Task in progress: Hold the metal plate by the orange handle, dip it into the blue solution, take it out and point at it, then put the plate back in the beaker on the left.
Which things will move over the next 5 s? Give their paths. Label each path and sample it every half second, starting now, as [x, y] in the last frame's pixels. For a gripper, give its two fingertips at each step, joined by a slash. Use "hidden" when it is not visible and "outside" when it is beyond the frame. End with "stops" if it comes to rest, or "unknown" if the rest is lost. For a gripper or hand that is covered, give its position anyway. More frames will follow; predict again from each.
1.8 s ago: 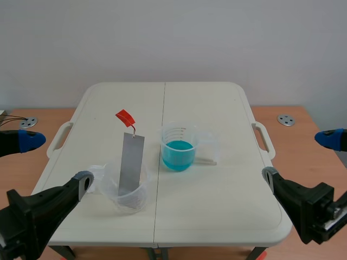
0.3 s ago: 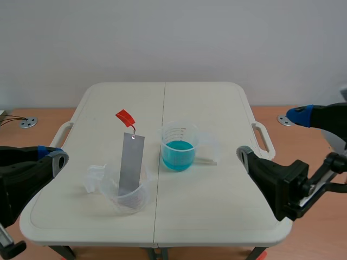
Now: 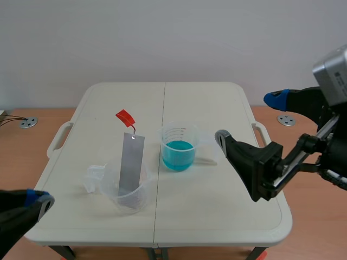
metal plate with orange handle: [131, 165] [131, 165] [131, 165] [131, 165] [131, 165] [131, 165] [131, 165] [130, 166] [127, 167] [122, 165] [119, 158]
robot's left gripper: [46, 204]/[46, 204] outside outside outside outside stops
robot's right gripper: [226, 132]/[271, 101] [200, 119]/[240, 92] [172, 115]/[207, 97] [144, 122]/[176, 102] [109, 128]/[142, 106] [103, 135]/[137, 114] [97, 135]/[127, 118] [107, 128]/[125, 119] [112, 127]/[119, 124] [109, 128]/[109, 128] [98, 127]/[98, 126]

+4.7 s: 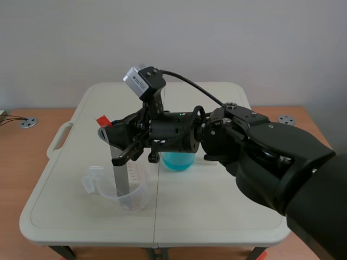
metal plate with orange handle: [119, 165] [119, 153] [119, 141] [118, 129] [140, 104] [162, 78] [174, 69] [181, 71] [186, 73] stops
robot's left gripper: outside outside outside outside outside outside [55, 178]/[55, 178] [118, 149]/[118, 149] [160, 133]/[160, 133] [155, 119]/[155, 119] [153, 117]/[153, 117]
robot's right gripper: [105, 131]/[105, 130] [94, 120]/[95, 119] [96, 102]/[97, 102] [99, 79]/[100, 78] [126, 38]/[126, 38] [149, 10]/[150, 9] [168, 7]/[169, 7] [184, 25]/[184, 25] [179, 24]/[179, 24] stops

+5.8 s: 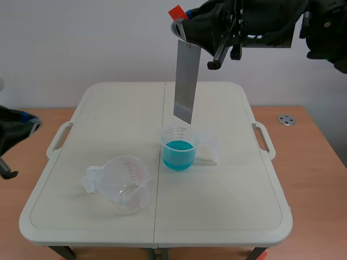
metal plate with orange handle: [187, 72] [187, 82] [188, 92] [188, 101] [186, 116] [184, 132] [183, 132] [183, 132] [183, 132] [183, 130] [180, 125]
robot's left gripper: [34, 125]/[34, 125] outside outside outside outside stops
robot's right gripper: [179, 24]/[179, 24] [174, 26]/[175, 25] [176, 47]/[176, 46] [178, 66]/[179, 66] [178, 95]/[178, 95] [173, 103]/[173, 103] [173, 103]/[173, 103] [172, 103]/[173, 103] [172, 104]/[173, 103] [172, 103]/[172, 102] [169, 92]/[169, 92]

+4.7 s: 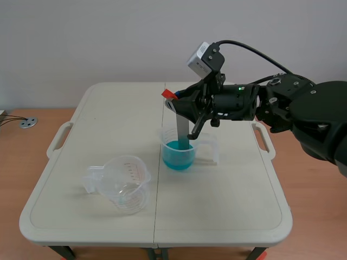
metal plate with orange handle: [182, 129] [178, 122] [182, 110] [187, 89] [187, 73] [188, 67] [189, 65] [189, 65] [189, 65] [188, 66] [182, 61]
robot's left gripper: outside outside outside outside [24, 223]/[24, 223] [80, 141]/[80, 141] [132, 120]/[132, 120] [159, 112]/[159, 112] [159, 113]/[159, 113] [85, 114]/[85, 114] outside
robot's right gripper: [171, 100]/[171, 100] [171, 90]/[171, 90] [175, 75]/[175, 75] [176, 49]/[176, 49] [178, 17]/[179, 16] [180, 13]/[181, 12] [180, 13]/[181, 13] [180, 13]/[181, 13] [180, 13]/[181, 13] [180, 12]/[180, 11] [174, 5]/[174, 5]

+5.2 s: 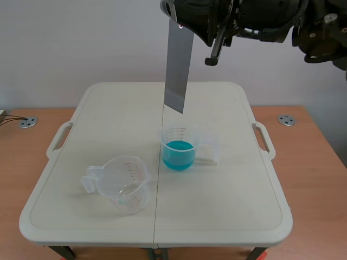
metal plate with orange handle: [178, 57] [155, 71] [125, 103] [107, 112] [88, 121] [96, 120] [101, 128] [103, 135] [107, 141] [108, 153] [109, 166]
robot's right gripper: outside [139, 12]/[140, 12] [103, 48]/[103, 48] [62, 70]/[62, 69] [52, 65]/[52, 64] [66, 74]/[66, 73] [73, 86]/[73, 86] [76, 97]/[76, 97] [81, 103]/[82, 102] [83, 124]/[83, 123] [79, 139]/[79, 139]

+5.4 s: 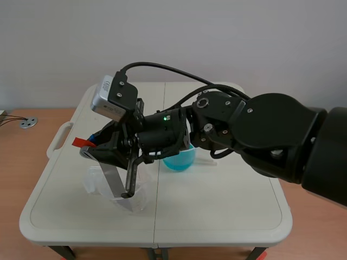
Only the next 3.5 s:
metal plate with orange handle: [110, 175] [118, 172] [126, 169] [132, 166] stops
robot's left gripper: outside outside outside outside outside outside outside outside/[41, 188]
robot's right gripper: [87, 147]/[87, 147] [86, 153]/[90, 143] [89, 143]/[99, 121] [97, 135]/[115, 103] [115, 115]/[140, 82] [159, 121]/[186, 86] [199, 140]/[231, 107] [234, 156]/[274, 127]

